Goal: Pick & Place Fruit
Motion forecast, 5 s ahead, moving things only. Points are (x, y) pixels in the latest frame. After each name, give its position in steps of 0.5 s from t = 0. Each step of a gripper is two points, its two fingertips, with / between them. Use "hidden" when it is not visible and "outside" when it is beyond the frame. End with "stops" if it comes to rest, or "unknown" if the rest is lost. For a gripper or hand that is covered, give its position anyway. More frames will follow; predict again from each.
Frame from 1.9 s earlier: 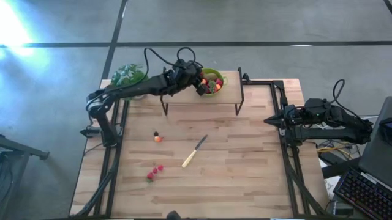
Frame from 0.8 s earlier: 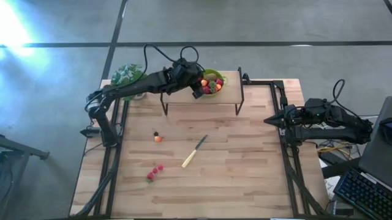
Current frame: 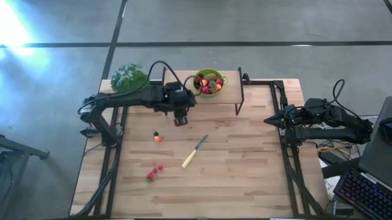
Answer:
small orange peach: (158, 139) (158, 139) hidden hidden hidden hidden hidden hidden hidden hidden (211, 114)
robot's left gripper: (183, 99)/(185, 108) (167, 121)/(168, 129) (157, 132)/(157, 140) (157, 135)/(156, 143) (159, 137)/(157, 145) (159, 137)/(157, 145) (160, 138)/(159, 145) (159, 140)/(158, 144) (159, 139)/(158, 144) (180, 141)/(179, 146) (209, 126)/(208, 131)

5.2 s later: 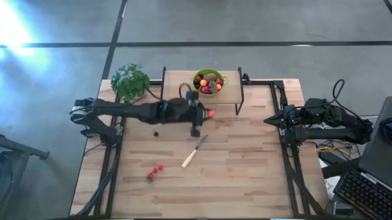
small orange peach: (211, 114) (210, 82) (208, 77) stops
robot's left gripper: (212, 111)/(212, 116) (209, 78)/(212, 83) (208, 76)/(211, 80) (207, 75)/(210, 80) (206, 75)/(210, 82) (198, 85)/(201, 93) (173, 101)/(174, 109) (155, 114)/(158, 121) (148, 122)/(152, 128) (151, 127)/(155, 132) (153, 129)/(157, 134)

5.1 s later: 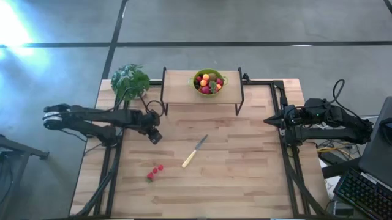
blackberry: hidden hidden hidden hidden hidden hidden hidden (201, 102) (205, 86) hidden hidden
robot's left gripper: (153, 129)/(157, 134) (152, 131)/(157, 136) (153, 131)/(158, 135) (154, 131)/(157, 134) (156, 131)/(159, 134) (163, 131)/(166, 134) (186, 116)/(186, 121) (201, 99)/(203, 104) (209, 83)/(211, 88) (205, 81)/(207, 85) (205, 78)/(209, 86)

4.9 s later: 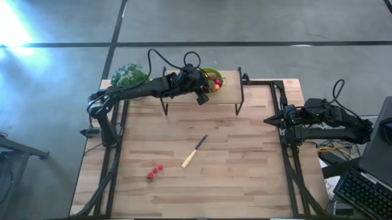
robot's left gripper: (205, 79)/(208, 86) (200, 81)/(204, 91) (199, 121)/(200, 132) (187, 164)/(184, 176) (169, 169)/(168, 180) (159, 162)/(160, 172) (160, 161)/(161, 170) (159, 162)/(160, 170) (160, 162)/(161, 170) (161, 165)/(162, 169) (164, 165)/(164, 168)

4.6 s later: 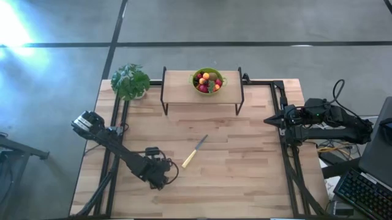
red raspberry: hidden hidden hidden hidden hidden hidden hidden hidden (205, 145) (204, 107) (204, 76)
robot's left gripper: (161, 165)/(162, 169) (166, 166)/(166, 168) (167, 168)/(167, 168) (167, 166)/(168, 172) (166, 163)/(168, 171) (167, 165)/(168, 169) (168, 167)/(168, 167) (175, 158)/(175, 158) (203, 144)/(203, 144) (206, 95)/(206, 95) (200, 79)/(200, 79)

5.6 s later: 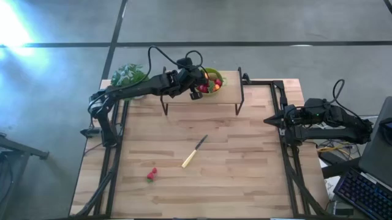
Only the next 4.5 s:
robot's left gripper: (198, 74)/(198, 75) (196, 71)/(197, 74) (189, 70)/(190, 77) (183, 100)/(182, 107) (176, 144)/(174, 152) (163, 172)/(160, 180) (152, 178)/(151, 186) (146, 174)/(150, 180) (150, 180)/(155, 185) (148, 180)/(153, 184)

